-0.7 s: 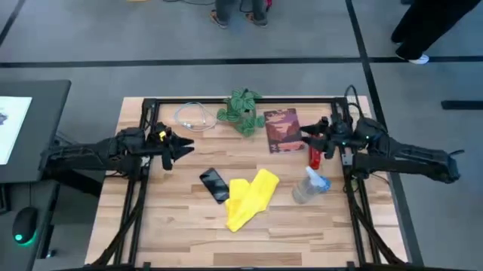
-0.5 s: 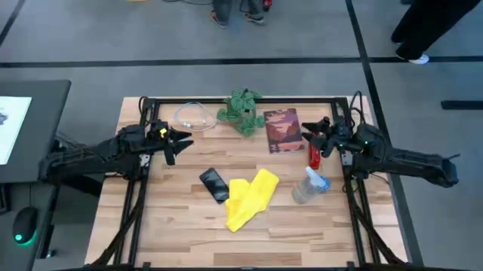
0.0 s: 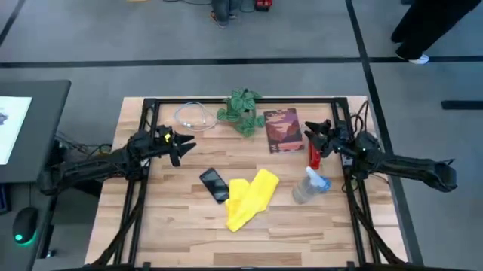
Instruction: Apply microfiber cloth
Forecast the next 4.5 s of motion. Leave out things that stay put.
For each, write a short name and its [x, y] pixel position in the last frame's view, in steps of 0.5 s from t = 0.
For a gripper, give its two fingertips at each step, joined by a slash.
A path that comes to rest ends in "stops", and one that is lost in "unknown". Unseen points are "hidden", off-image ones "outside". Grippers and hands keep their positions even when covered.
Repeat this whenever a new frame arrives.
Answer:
left gripper: [195, 136]/[196, 144] [194, 140]/[196, 147] [192, 142]/[193, 150] [190, 144]/[190, 153] stops
right gripper: [305, 123]/[304, 132] [301, 134]/[298, 142] [301, 141]/[299, 150] [302, 143]/[303, 153] stops

